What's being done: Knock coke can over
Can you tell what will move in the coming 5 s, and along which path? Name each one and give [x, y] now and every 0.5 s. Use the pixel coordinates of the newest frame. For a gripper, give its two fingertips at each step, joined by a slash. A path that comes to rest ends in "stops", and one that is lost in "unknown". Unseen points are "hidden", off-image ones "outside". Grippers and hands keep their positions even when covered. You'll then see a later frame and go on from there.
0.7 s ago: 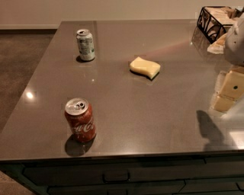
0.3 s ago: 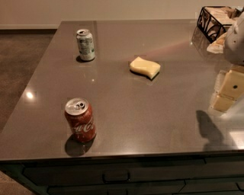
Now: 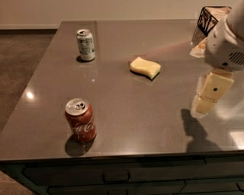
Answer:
red coke can: [81, 120] [81, 120] [81, 120] [81, 120] [81, 120] [80, 121] [82, 116] [87, 106] [96, 96] [103, 90] [106, 88]
robot gripper: [197, 115]/[191, 54] [162, 126]/[160, 64] [131, 136]/[133, 73] [104, 145]/[108, 82] [85, 149]/[91, 89] [72, 144]/[78, 97] [71, 131]/[77, 96] [78, 118]/[82, 89] [88, 108]/[90, 82] [96, 101]/[97, 77] [99, 98]/[100, 75]

